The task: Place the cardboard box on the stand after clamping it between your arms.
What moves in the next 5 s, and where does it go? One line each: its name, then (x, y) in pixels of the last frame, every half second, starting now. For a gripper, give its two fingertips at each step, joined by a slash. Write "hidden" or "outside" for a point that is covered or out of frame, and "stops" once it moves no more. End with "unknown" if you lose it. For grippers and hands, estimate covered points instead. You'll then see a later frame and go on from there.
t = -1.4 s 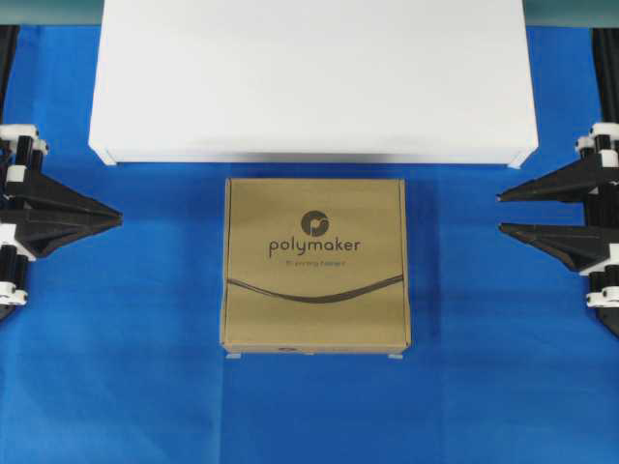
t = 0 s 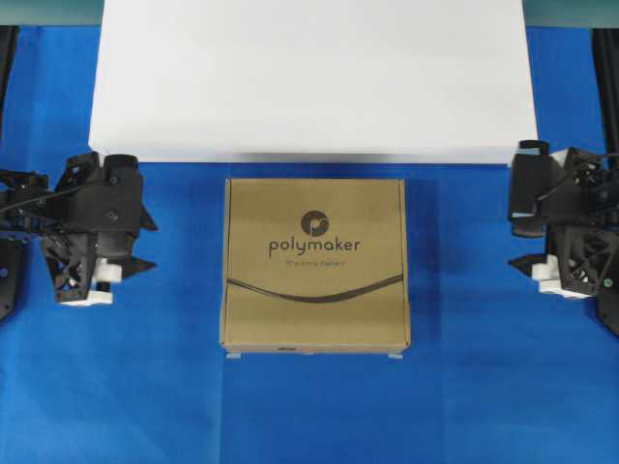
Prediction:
brown cardboard box: (315, 265) (315, 265) (315, 265) (315, 265) (316, 261) (317, 245) (319, 231) (322, 216) (326, 173) (328, 125) (328, 82)
left gripper: (158, 228)/(157, 265) (185, 249)/(186, 284) (211, 252)/(211, 287) (228, 249)/(228, 284) (228, 245)/(227, 280) (223, 226)/(221, 262) (219, 210)/(218, 246) (224, 193)/(222, 229) (231, 147)/(229, 181) (236, 95)/(234, 128) (239, 46)/(237, 77)
right gripper: (510, 226)/(508, 262) (477, 230)/(476, 264) (428, 235)/(426, 269) (403, 242)/(403, 276) (405, 238)/(405, 272) (414, 221)/(415, 256) (421, 206)/(422, 241) (423, 191)/(424, 226) (423, 148)/(424, 182) (422, 98)/(424, 130) (420, 55)/(422, 86)

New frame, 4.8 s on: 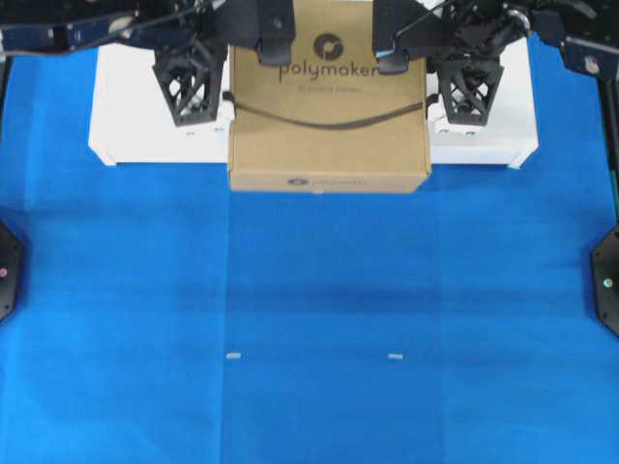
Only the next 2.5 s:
brown cardboard box: (329, 98) (326, 64) (321, 45) (316, 45) (315, 54) (315, 62)
left gripper: (239, 66)/(237, 98) (239, 26)/(237, 56) (235, 9)/(233, 38) (234, 16)/(233, 44) (233, 22)/(232, 51) (232, 29)/(230, 57)
right gripper: (422, 69)/(424, 101) (418, 38)/(419, 68) (411, 15)/(412, 44) (406, 10)/(407, 38) (404, 19)/(405, 47) (402, 29)/(403, 57)

